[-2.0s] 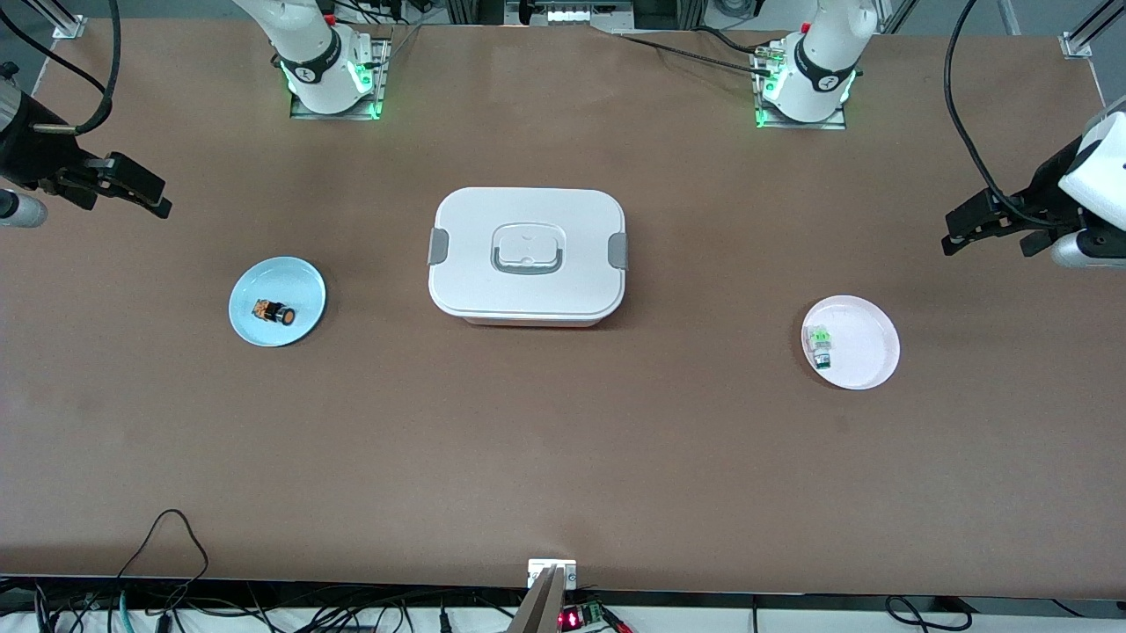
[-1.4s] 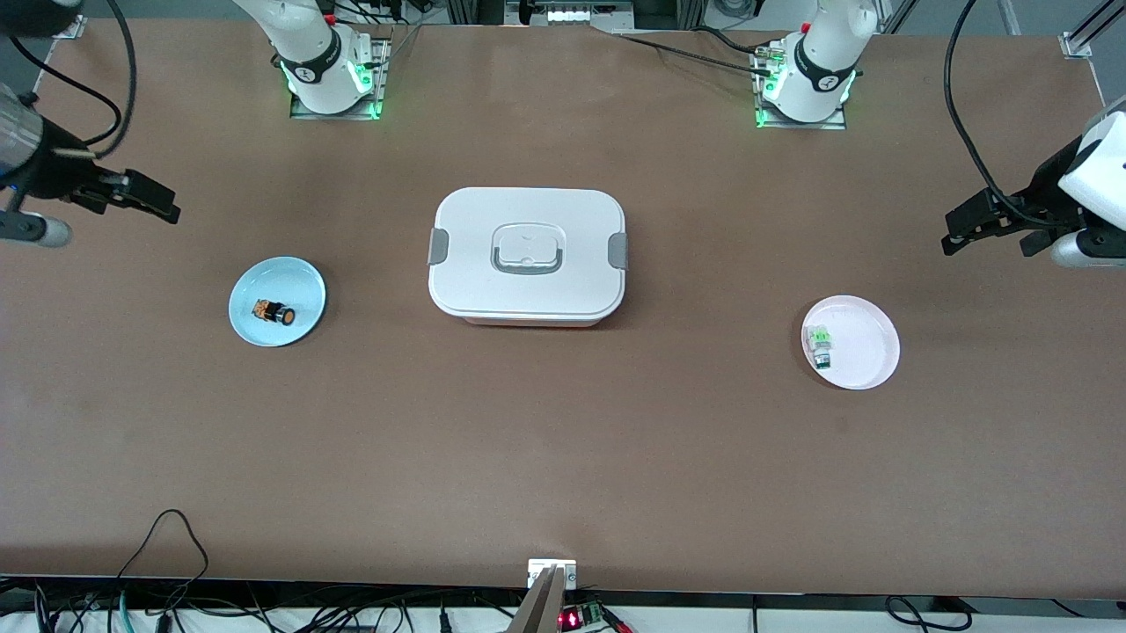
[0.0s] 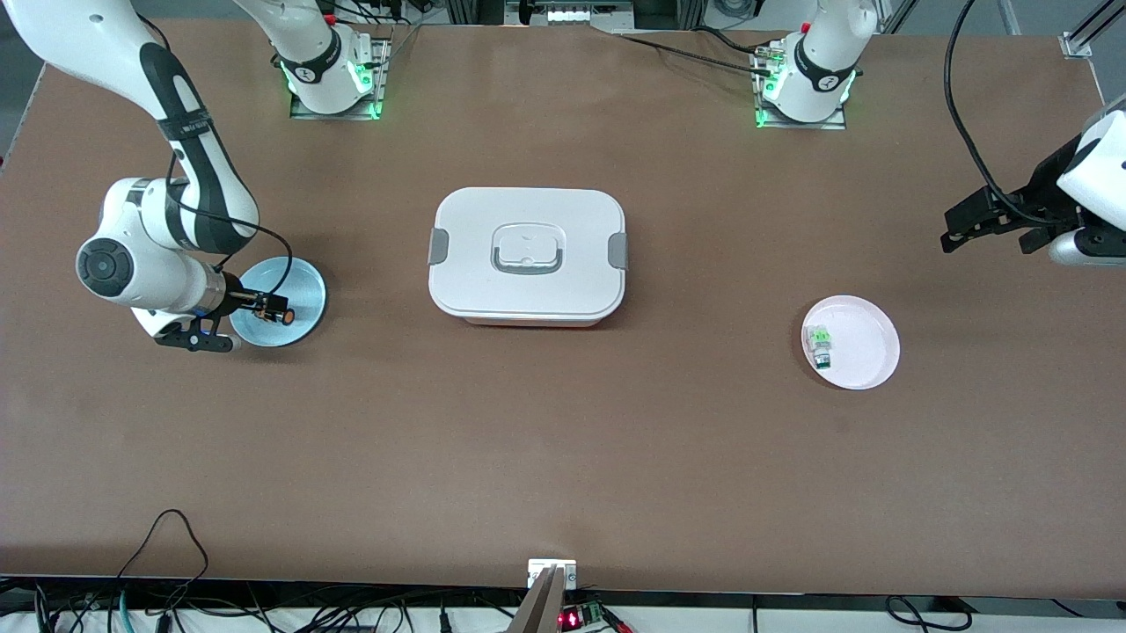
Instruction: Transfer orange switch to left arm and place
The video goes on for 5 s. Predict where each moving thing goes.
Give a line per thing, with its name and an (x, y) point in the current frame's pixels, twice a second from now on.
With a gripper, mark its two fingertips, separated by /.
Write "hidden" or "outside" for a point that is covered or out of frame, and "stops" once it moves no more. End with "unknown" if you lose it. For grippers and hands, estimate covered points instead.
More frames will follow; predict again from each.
orange and black switch: (274, 311) (274, 311) (274, 311) hidden hidden (422, 273) (482, 245) (567, 205) (652, 166) (686, 149) (693, 144)
robot's left gripper: (946, 246)/(1018, 247) (941, 244)/(1014, 247) (941, 242)/(1013, 244) (941, 241)/(1013, 243) (941, 241)/(1013, 243) (942, 241)/(1014, 242) (944, 239)/(1015, 241) (935, 239)/(1005, 242) (913, 249)/(968, 252) (826, 204)/(859, 216) (803, 171)/(809, 177)
robot's right gripper: (235, 301)/(280, 307) (247, 309)/(291, 315) (256, 312)/(290, 316) (252, 318)/(286, 318) (285, 318)/(319, 301) (392, 297)/(424, 268) (478, 270)/(510, 231) (585, 226)/(617, 180) (654, 187)/(688, 137) (684, 172)/(717, 122) (685, 171)/(719, 121)

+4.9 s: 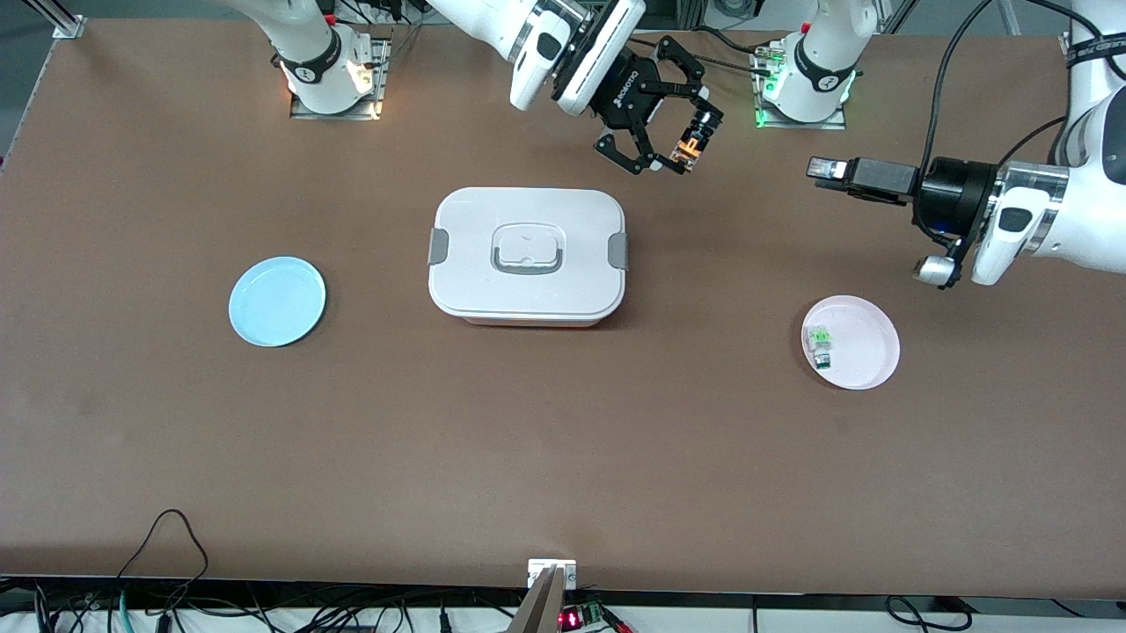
orange and black switch: (693, 144) (695, 144) (695, 146) (694, 147) (693, 148) (694, 149) (701, 154) (746, 183) (805, 229) (842, 289) (872, 339)
robot's left gripper: (808, 168)/(816, 178) (743, 177)/(756, 172) (703, 165)/(721, 156) (687, 148)/(708, 136) (679, 133)/(698, 124) (679, 131)/(689, 125) (684, 134)/(694, 129) (727, 165)/(734, 156) (790, 220)/(805, 215) (847, 290)/(869, 289) (857, 334)/(879, 334)
robot's right gripper: (685, 171)/(718, 121) (687, 171)/(720, 121) (690, 173)/(722, 124) (692, 169)/(726, 119) (691, 171)/(725, 120) (694, 171)/(727, 120) (690, 173)/(729, 116) (685, 175)/(729, 108) (645, 221)/(691, 161) (497, 296)/(543, 254) (321, 285)/(372, 253)

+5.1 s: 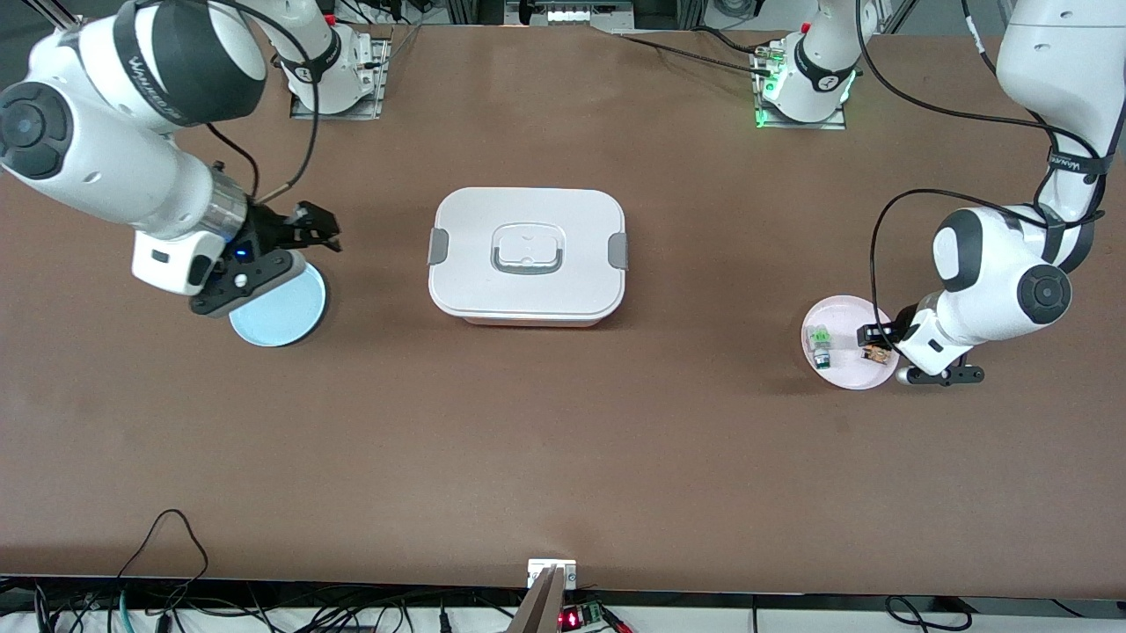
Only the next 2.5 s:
robot's left gripper: (861, 341)/(882, 340) (847, 347)/(868, 347) (843, 337)/(885, 335) (897, 333)/(947, 330) (969, 237)/(1036, 235) (986, 204)/(1061, 205)
robot's right gripper: (282, 277)/(336, 248) (173, 255)/(234, 238) (137, 228)/(203, 228) (146, 224)/(213, 223) (120, 226)/(189, 225) (125, 226)/(193, 230)

